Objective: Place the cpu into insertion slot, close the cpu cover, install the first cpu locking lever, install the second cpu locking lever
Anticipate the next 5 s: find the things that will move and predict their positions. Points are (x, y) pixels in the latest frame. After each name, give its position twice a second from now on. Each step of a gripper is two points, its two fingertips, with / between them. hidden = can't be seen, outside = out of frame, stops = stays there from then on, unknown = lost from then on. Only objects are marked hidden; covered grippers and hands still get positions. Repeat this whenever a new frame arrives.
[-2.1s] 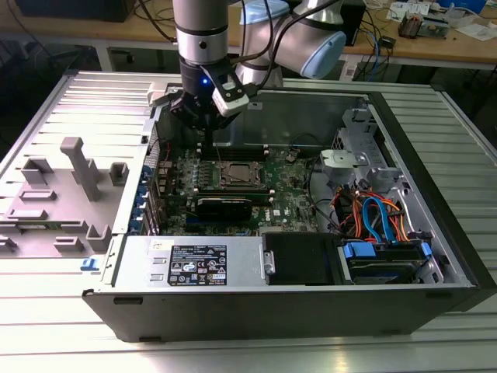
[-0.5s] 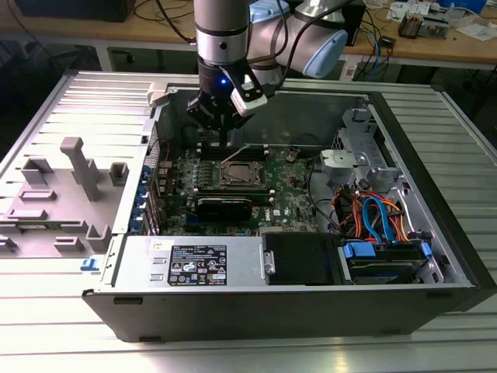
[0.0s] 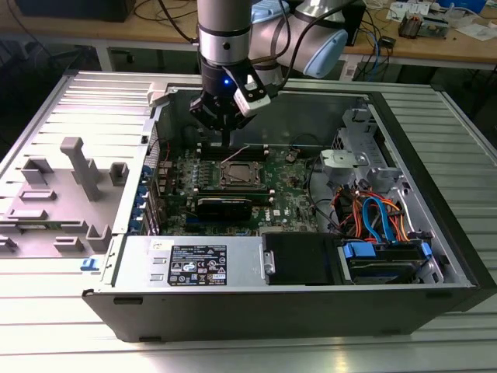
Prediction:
gripper: (226, 143)/(225, 143) (226, 143)/(225, 143) (226, 143)/(226, 143) (226, 145)/(226, 145) (228, 145)/(227, 145) (230, 146)/(230, 146) (232, 146)/(231, 146) (234, 147)/(233, 147) stops

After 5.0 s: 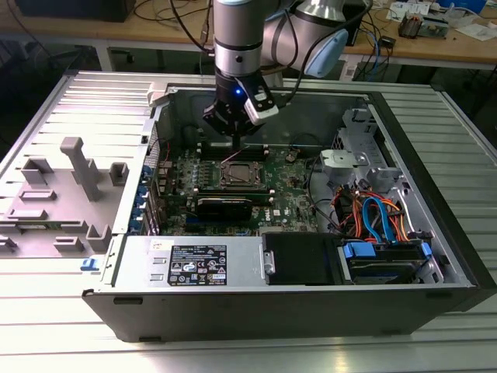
gripper: (236, 148)/(236, 148) (237, 148)/(236, 148) (237, 148)/(237, 148) (238, 149)/(238, 149) (239, 149)/(239, 149) (240, 150)/(240, 150) (242, 151)/(241, 151) (243, 152)/(243, 152) (244, 153)/(244, 153) stops

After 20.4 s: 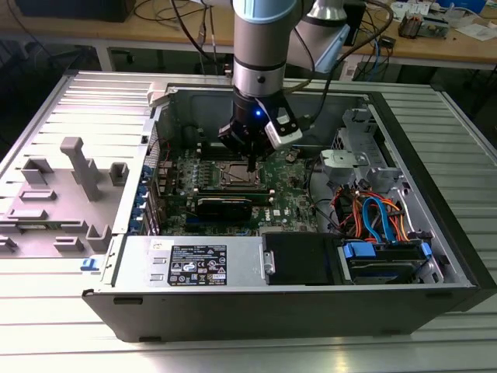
gripper: (251, 167)/(251, 167) (248, 178)/(248, 178) (248, 178)/(248, 178) (248, 178)/(248, 178) (248, 177)/(248, 177) (248, 176)/(248, 176) (241, 177)/(241, 177) stops

